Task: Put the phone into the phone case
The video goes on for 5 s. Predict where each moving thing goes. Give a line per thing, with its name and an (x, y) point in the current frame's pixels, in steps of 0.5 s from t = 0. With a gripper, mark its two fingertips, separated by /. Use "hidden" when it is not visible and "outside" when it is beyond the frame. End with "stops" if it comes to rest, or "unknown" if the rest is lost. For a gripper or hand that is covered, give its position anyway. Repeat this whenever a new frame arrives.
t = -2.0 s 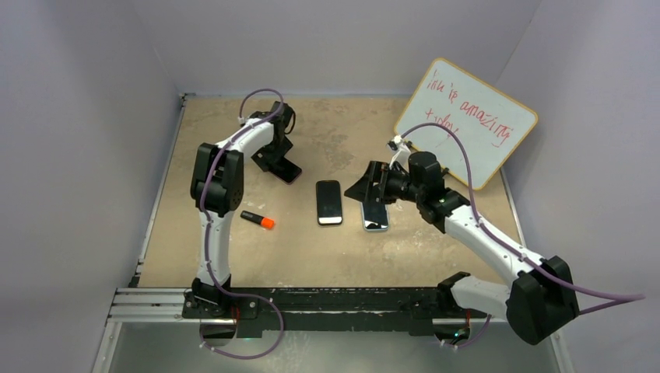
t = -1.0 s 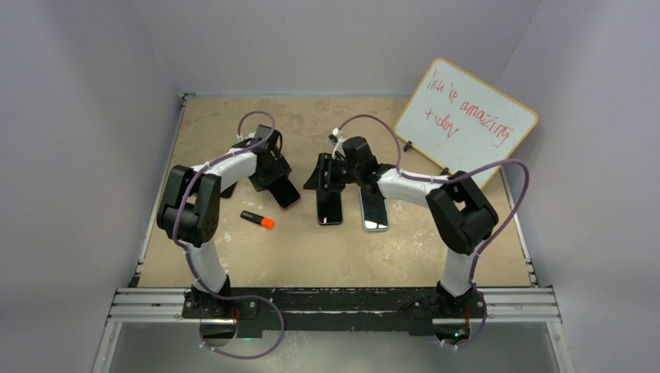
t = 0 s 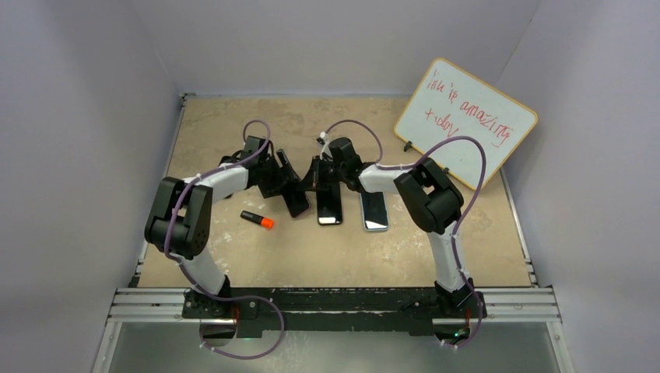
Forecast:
black phone with purple edge: (294, 197) (292, 196) (292, 194) (301, 191) (309, 188) (319, 188) (335, 196) (345, 203) (345, 206) (329, 211) (314, 216)
black phone case: (226, 176) (226, 176) (226, 176) (230, 176) (233, 176) (244, 183) (273, 208) (293, 222) (302, 222) stops
robot's left gripper: (283, 192)/(300, 181) (275, 178)/(297, 169) (234, 148)/(253, 142) (231, 169)/(242, 166) (239, 172)/(241, 172) (251, 162)/(252, 161) (291, 194)/(293, 194) (301, 209)/(302, 209) (303, 207)/(313, 203) (283, 198)/(292, 193) (283, 216)/(295, 210)
robot's right gripper: (298, 189)/(299, 189) (298, 193)/(298, 193) (297, 184)/(297, 184) (309, 176)/(309, 176) (314, 181)/(314, 181) (328, 183)/(328, 183) (346, 194)/(346, 194) (352, 200)/(352, 200) (352, 202)/(352, 202) (339, 203)/(339, 203) (317, 220)/(317, 220)

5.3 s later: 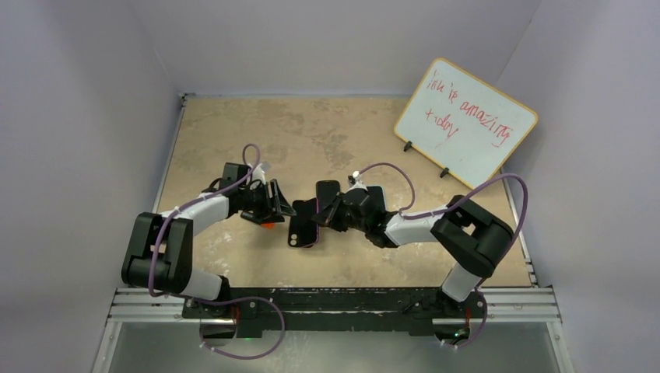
robot's left gripper: (285, 218)/(295, 213) (288, 228)/(298, 222) (292, 229)/(300, 224) (291, 232)/(300, 229) (285, 226)/(295, 222) (279, 213)/(290, 210) (281, 220)/(292, 216) (283, 222)/(294, 218) stops
robot's right gripper: (314, 217)/(315, 218) (310, 216)/(310, 216) (308, 216)/(308, 216) (302, 217)/(302, 217) (298, 222)/(305, 223) (297, 221)/(311, 222) (297, 220)/(313, 222) (293, 222)/(312, 225) (288, 220)/(305, 223) (294, 217)/(307, 222) (292, 214)/(303, 218)

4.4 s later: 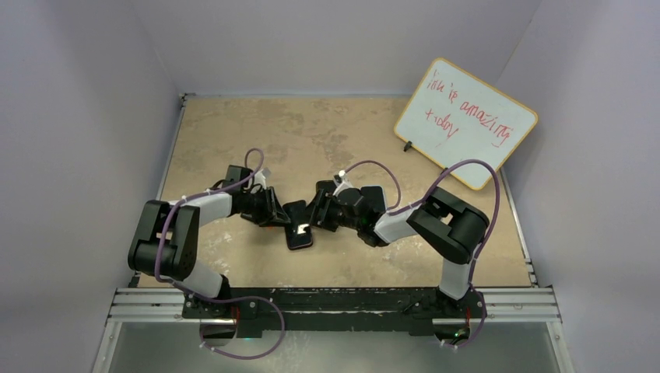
black phone with purple edge: (297, 225) (296, 225) (297, 227) (296, 230) (297, 233) (302, 214) (310, 214) (318, 217) (325, 205) (320, 187) (310, 191)
black phone case: (297, 226) (296, 226) (297, 228) (296, 231) (297, 234) (302, 215) (310, 215) (318, 217) (325, 205) (320, 187) (310, 191)
robot's left gripper: (287, 224)/(292, 221) (285, 225)/(292, 221) (286, 232)/(292, 229) (289, 232)/(293, 230) (288, 233)/(295, 229) (288, 218)/(300, 212) (293, 206)/(299, 203) (287, 210)/(297, 208) (288, 201)/(298, 199) (297, 195)/(303, 191) (302, 185)/(304, 183)
robot's right gripper: (294, 217)/(307, 222) (292, 214)/(303, 218) (290, 217)/(300, 221) (293, 223)/(297, 224) (296, 227)/(297, 228) (303, 207)/(305, 208) (314, 201)/(316, 202) (319, 210)/(321, 210) (328, 198)/(329, 199) (327, 180)/(327, 181) (316, 183)/(316, 184)

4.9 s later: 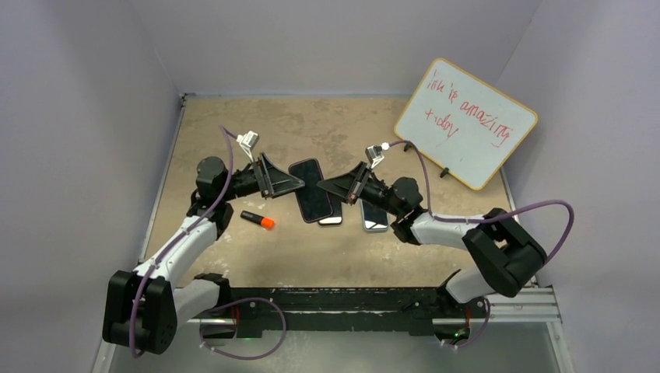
black phone with purple edge: (310, 191) (307, 190) (304, 190) (305, 190) (305, 191) (304, 194) (306, 203) (315, 221) (319, 232) (317, 237) (317, 231)
black phone case: (310, 191) (307, 190) (304, 190) (305, 190) (305, 191) (304, 194) (306, 203) (315, 221) (319, 232) (317, 237) (317, 231)
robot's left gripper: (302, 185)/(304, 182) (304, 186)/(304, 185) (305, 184)/(305, 184) (306, 185)/(306, 185) (306, 186)/(306, 186) (305, 186)/(306, 185) (301, 194)/(302, 195) (318, 221)/(318, 223) (321, 227)/(321, 228) (319, 233)/(319, 235) (319, 228)/(320, 229)
robot's right gripper: (318, 183)/(318, 184) (313, 189)/(313, 192) (316, 214)/(321, 214) (313, 214)/(316, 214) (313, 215)/(314, 216) (313, 217)/(313, 217) (319, 219)/(322, 218) (327, 205)/(337, 196) (322, 222)/(328, 211) (319, 217)/(320, 215) (322, 211)/(324, 209)

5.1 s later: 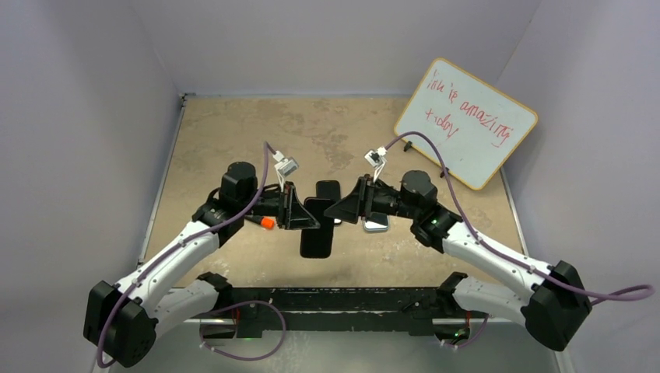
black phone with purple edge: (318, 228) (318, 215) (316, 202) (313, 194) (320, 178) (321, 174) (318, 175) (315, 182) (313, 186) (312, 189) (310, 191)
black phone case: (318, 228) (318, 215) (316, 202) (313, 194) (320, 178) (321, 174) (318, 175) (315, 182) (313, 186) (312, 189) (310, 191)
robot's left gripper: (319, 222)/(320, 224) (320, 203)/(321, 205) (316, 197)/(318, 198) (312, 189)/(317, 191) (306, 201)/(312, 201) (307, 199)/(313, 198) (306, 192)/(309, 191) (301, 192)/(307, 191) (287, 174)/(294, 170) (288, 173)/(296, 168) (273, 171)/(284, 162)
robot's right gripper: (324, 212)/(330, 208) (327, 216)/(328, 214) (323, 217)/(326, 216) (322, 218)/(322, 217) (324, 199)/(324, 199) (323, 198)/(323, 198) (320, 198)/(321, 198) (319, 202)/(319, 202) (320, 210)/(320, 210) (320, 212)/(320, 212) (317, 215)/(317, 215)

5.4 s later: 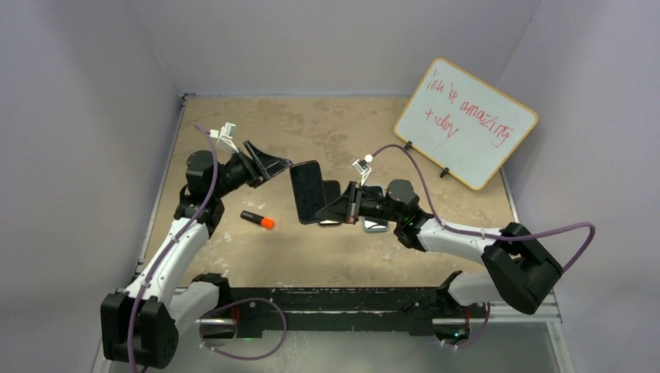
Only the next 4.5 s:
black phone with purple edge: (308, 192) (305, 193) (300, 192) (294, 187) (288, 187) stops
black phone case: (308, 192) (305, 193) (300, 192) (294, 187) (288, 187) stops
robot's left gripper: (283, 167)/(290, 161) (292, 168)/(294, 167) (284, 169)/(288, 168) (263, 165)/(289, 167) (255, 176)/(282, 180) (252, 174)/(280, 179) (249, 172)/(278, 175) (258, 168)/(285, 176) (259, 172)/(285, 180) unknown
robot's right gripper: (316, 214)/(316, 214) (311, 215)/(312, 215) (307, 214)/(307, 215) (297, 204)/(297, 204) (286, 201)/(288, 203) (284, 194)/(298, 200) (294, 194)/(313, 199) (323, 184)/(345, 183) (351, 180)/(375, 180) unknown

